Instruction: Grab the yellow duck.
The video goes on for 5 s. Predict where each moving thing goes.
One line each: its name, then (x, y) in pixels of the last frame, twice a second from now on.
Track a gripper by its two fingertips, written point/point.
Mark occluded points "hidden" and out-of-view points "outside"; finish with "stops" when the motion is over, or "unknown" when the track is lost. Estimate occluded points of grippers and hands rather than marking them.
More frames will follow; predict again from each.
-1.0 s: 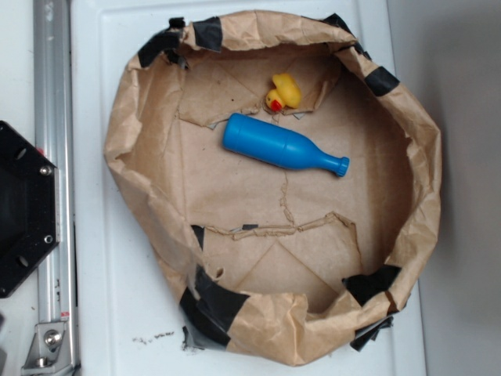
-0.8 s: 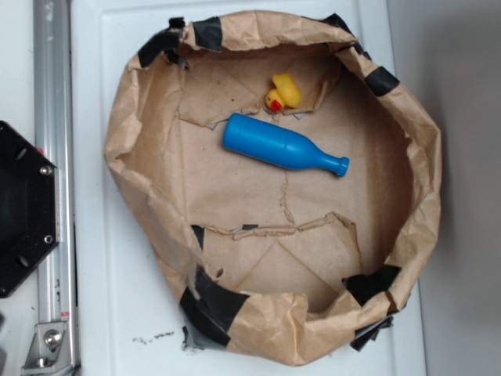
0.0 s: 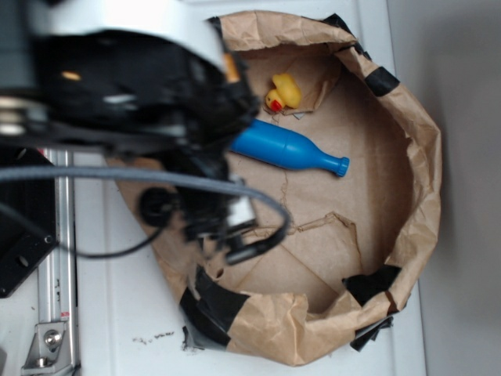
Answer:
yellow rubber duck: (284, 92) hidden hidden hidden hidden hidden (281, 118) (278, 118) (279, 116) hidden (275, 112)
blue plastic bottle: (280, 145) (280, 145) (280, 145) (280, 145) (276, 156) (263, 177) (253, 167) (252, 150) (250, 154) (251, 149) (251, 149)
robot's right gripper: (222, 118)/(250, 209) (277, 99)/(303, 170) (283, 75)/(325, 134) (283, 75)/(326, 134) (282, 82)/(323, 140) (293, 101)/(328, 154) (306, 90)/(342, 142) (294, 79)/(331, 131) (252, 67)/(291, 121) (243, 56)/(282, 111) (242, 53)/(280, 108)

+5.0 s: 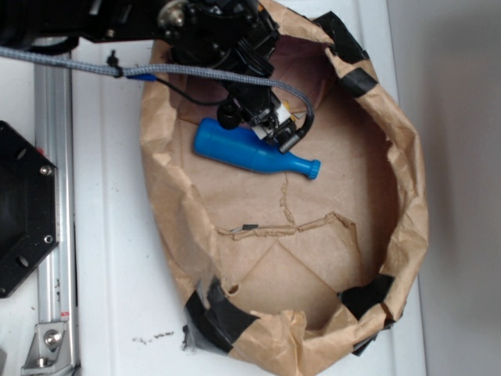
yellow rubber duck: (275, 112) (281, 122) (283, 125) (305, 124) (339, 120) (352, 118) (352, 118) hidden hidden hidden (301, 147)
blue plastic bottle: (251, 149) (242, 165) (242, 166) (245, 162) (248, 158) (250, 157) (250, 159) (250, 158) (251, 155) (247, 161) (247, 161)
robot's right gripper: (242, 53)/(280, 108) (250, 69)/(285, 125) (251, 73)/(285, 129) (285, 80)/(320, 135) (315, 127)/(345, 185) (309, 138)/(337, 197) (316, 121)/(335, 185) (348, 107)/(367, 169) (338, 117)/(352, 162) (300, 128)/(314, 174) (287, 154)/(297, 202)

